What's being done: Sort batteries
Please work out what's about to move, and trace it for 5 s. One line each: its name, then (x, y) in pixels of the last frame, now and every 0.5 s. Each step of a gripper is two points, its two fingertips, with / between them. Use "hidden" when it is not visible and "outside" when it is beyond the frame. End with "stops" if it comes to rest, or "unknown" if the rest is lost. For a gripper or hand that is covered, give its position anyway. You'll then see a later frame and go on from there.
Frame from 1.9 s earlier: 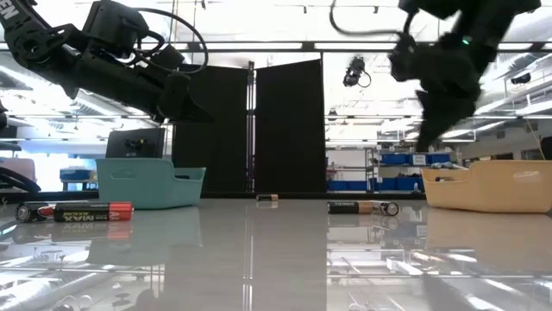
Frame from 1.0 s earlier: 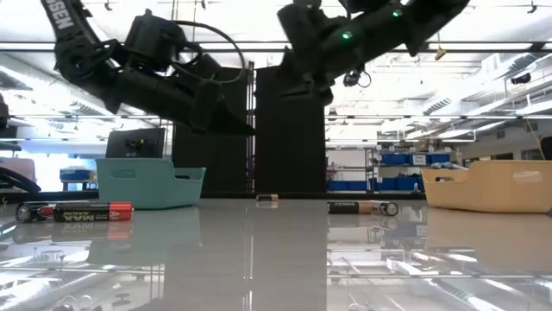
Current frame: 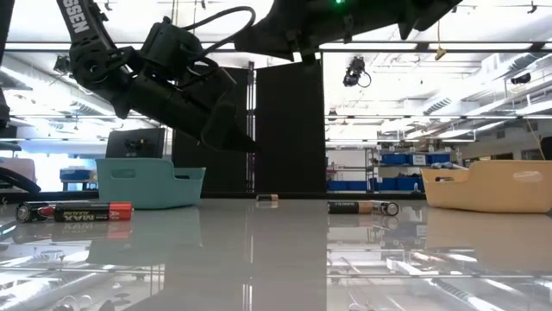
black and copper battery: (267, 198) (267, 198) (267, 198) (267, 198) (267, 198) (267, 198) (266, 198) (265, 198) (265, 154) (215, 126) hidden
robot's left gripper: (260, 150)/(260, 150) (259, 139)/(260, 140) (244, 153)/(244, 153) (248, 149)/(248, 149) (259, 173)/(261, 173) (264, 192)/(268, 193) (260, 198)/(265, 201) (260, 200)/(261, 200) (265, 156)/(265, 157) (211, 124)/(211, 124) (159, 166)/(157, 166)
robot's right gripper: (238, 43)/(238, 44) (255, 82)/(255, 82) (280, 124)/(280, 124) (341, 153)/(341, 153) (347, 161)/(347, 161) (347, 160)/(347, 160) (345, 159)/(346, 159) (345, 159)/(346, 159) (351, 163)/(351, 163) (350, 162)/(350, 162) (335, 156)/(335, 156)

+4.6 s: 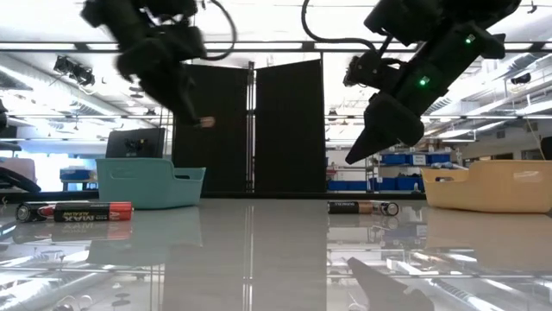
black, silver and pink battery: (45, 212) (45, 212) (45, 212) (45, 212) (45, 212) (45, 212) (45, 212) (44, 212) (43, 212) (36, 206) (157, 134)
robot's left gripper: (196, 125)/(195, 125) (159, 170)/(157, 171) (151, 190)/(149, 191) (161, 183)/(157, 186) (177, 136)/(173, 137) (94, 116)/(94, 115) (76, 159)/(83, 152) (61, 201)/(77, 197) (55, 219)/(70, 219) (53, 218)/(54, 218) (170, 116)/(171, 115)
robot's right gripper: (349, 161)/(349, 161) (334, 156)/(334, 156) (334, 158)/(334, 157) (334, 157)/(334, 157) (335, 159)/(335, 158) (335, 157)/(335, 157) (338, 155)/(338, 155) (343, 152)/(343, 152) (348, 151)/(348, 150) (348, 150)/(348, 150) (369, 140)/(369, 140)

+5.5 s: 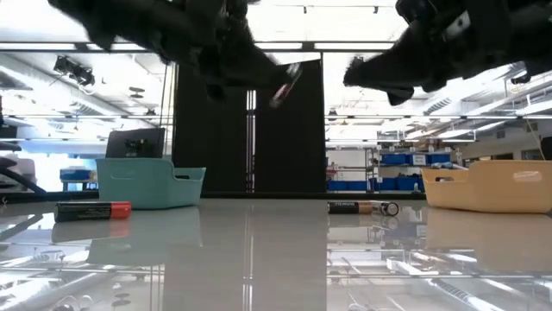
black, silver and pink battery: (285, 86) (295, 57) (296, 61) (297, 69) (297, 60) (298, 58) (298, 59) (298, 60) (310, 68) (381, 110) (439, 162)
robot's left gripper: (287, 86)/(289, 83) (300, 52)/(300, 49) (297, 59)/(297, 56) (298, 66)/(298, 64) (299, 55)/(299, 53) (299, 49)/(299, 47) (299, 50)/(298, 47) (299, 58)/(299, 51) (298, 68)/(299, 63) (296, 83)/(297, 79) (296, 83)/(297, 79)
robot's right gripper: (347, 80)/(347, 80) (305, 48)/(305, 52) (300, 41)/(303, 53) (287, 39)/(289, 50) (287, 44)/(289, 54) (287, 42)/(290, 51) (288, 46)/(289, 50) (290, 46)/(292, 49) (295, 54)/(297, 57) (359, 94)/(362, 95) (441, 161)/(443, 161)

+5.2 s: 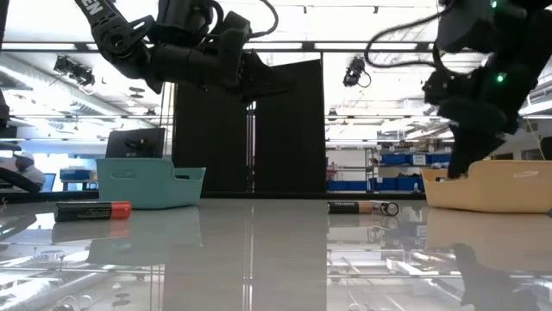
black and copper battery: (350, 207) (350, 207) (350, 207) (350, 207) (350, 207) (350, 207) (347, 208) (342, 208) (343, 207) (334, 206) (298, 113)
robot's left gripper: (296, 87)/(297, 83) (295, 92)/(295, 89) (294, 95)/(295, 92) (288, 96)/(289, 94) (270, 93)/(270, 93) (270, 93)/(270, 93) (270, 93)/(270, 93) (270, 93)/(270, 93) (270, 93)/(270, 93) (270, 93)/(270, 93) (270, 68)/(270, 68)
robot's right gripper: (452, 176)/(454, 176) (477, 202)/(480, 200) (487, 205)/(491, 199) (460, 151)/(463, 146) (368, 155)/(368, 156) (359, 195)/(353, 194) (356, 204)/(353, 204) (351, 201)/(349, 201) (358, 210)/(354, 209) (347, 208)/(346, 207) (310, 125)/(310, 125)

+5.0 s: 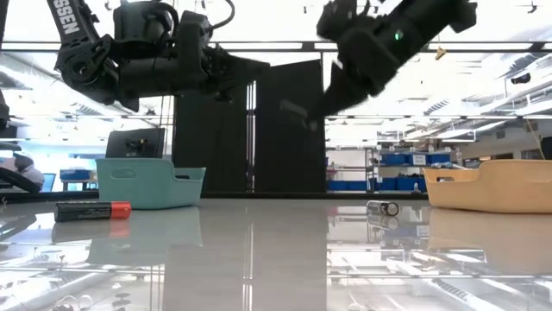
black and copper battery: (298, 113) (285, 41) (286, 42) (287, 43) (289, 46) (291, 47) (278, 52) hidden hidden hidden hidden
robot's left gripper: (270, 68)/(270, 68) (269, 44)/(267, 41) (274, 39)/(270, 30) (286, 40)/(283, 30) (290, 33)/(288, 28) (292, 33)/(291, 29) (283, 36)/(282, 33) (210, 114)/(207, 113) (163, 163)/(160, 163) (156, 202)/(153, 203) (184, 182)/(178, 185)
robot's right gripper: (310, 125)/(310, 125) (292, 51)/(293, 53) (291, 51)/(293, 53) (292, 53)/(293, 55) (293, 56)/(294, 59) (293, 58)/(294, 61) (298, 72)/(302, 75) (312, 110)/(316, 109) (312, 113)/(316, 112) stops

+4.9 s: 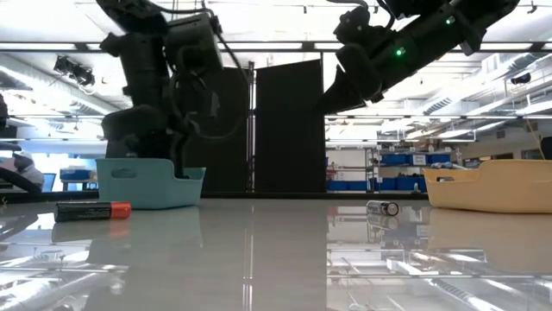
black and red battery: (93, 212) (93, 212) (93, 212) (93, 212) (93, 212) (93, 212) (96, 212) (87, 148) (74, 67) hidden hidden
robot's left gripper: (178, 188)/(172, 190) (187, 172)/(181, 174) (210, 84)/(204, 77) (184, 72)/(173, 61) (79, 129)/(61, 115) (86, 198)/(75, 190) (93, 222)/(83, 222) (96, 211)/(92, 212) (127, 28)/(122, 20) outside outside
robot's right gripper: (311, 113)/(316, 114) (319, 124)/(324, 125) (335, 131)/(342, 136) (357, 160)/(365, 166) (323, 156)/(334, 163) (301, 149)/(315, 157) (299, 146)/(314, 154) (302, 144)/(315, 150) (261, 60)/(269, 69) outside outside

